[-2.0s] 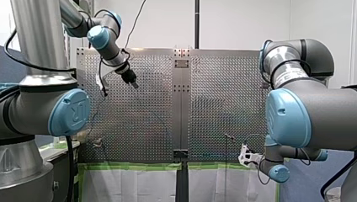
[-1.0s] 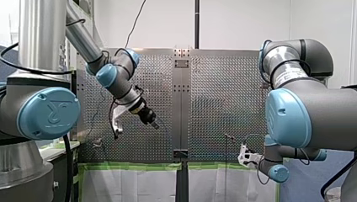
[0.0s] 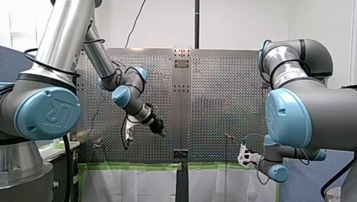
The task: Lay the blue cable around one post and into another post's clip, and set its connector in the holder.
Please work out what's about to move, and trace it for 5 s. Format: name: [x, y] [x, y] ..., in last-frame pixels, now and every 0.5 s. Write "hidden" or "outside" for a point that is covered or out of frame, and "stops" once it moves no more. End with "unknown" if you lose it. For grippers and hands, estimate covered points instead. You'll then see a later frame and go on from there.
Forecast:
robot's left gripper: [163, 131] [166, 137] [171, 137] [178, 136] [186, 138] [183, 148] [186, 139] [183, 143] [185, 154] [188, 150] [188, 152]

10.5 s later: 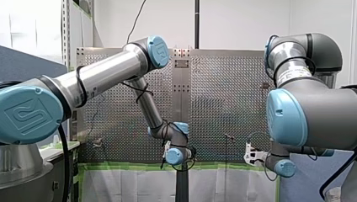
blue cable with connector: [159, 116] [162, 115] [165, 114] [166, 113] [167, 113] [168, 112] [169, 111] stops
robot's left gripper: [193, 152] [204, 151] [209, 149] [211, 147] [214, 145] [215, 145] [218, 141] [218, 138] [222, 138] [224, 133] [223, 133]
robot's right gripper: [252, 153] [260, 153] [266, 152] [268, 150] [268, 148] [269, 146] [268, 141] [269, 138] [268, 135] stops

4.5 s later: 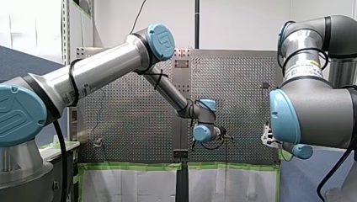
robot's left gripper: [224, 133] [223, 133] [219, 135] [217, 142] [218, 140] [217, 134] [214, 137] [213, 143] [212, 141] [210, 138] [211, 142]

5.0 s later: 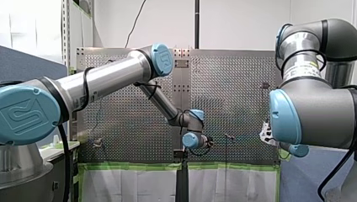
robot's left gripper: [211, 142] [209, 142] [208, 141] [209, 140] [215, 138] [216, 142] [221, 139] [222, 137] [221, 137] [218, 138] [218, 138]

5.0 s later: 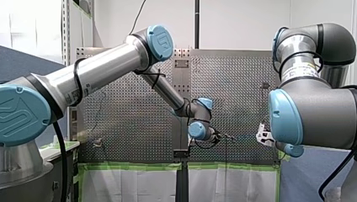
robot's left gripper: [218, 138] [213, 128] [208, 116] [202, 110] [196, 102] [190, 95] [182, 85] [174, 81] [169, 97] [161, 110] [160, 113]
robot's right gripper: [263, 134] [263, 134] [262, 134] [262, 134] [261, 134] [261, 134] [261, 134] [261, 134] [261, 135] [262, 134] [263, 125]

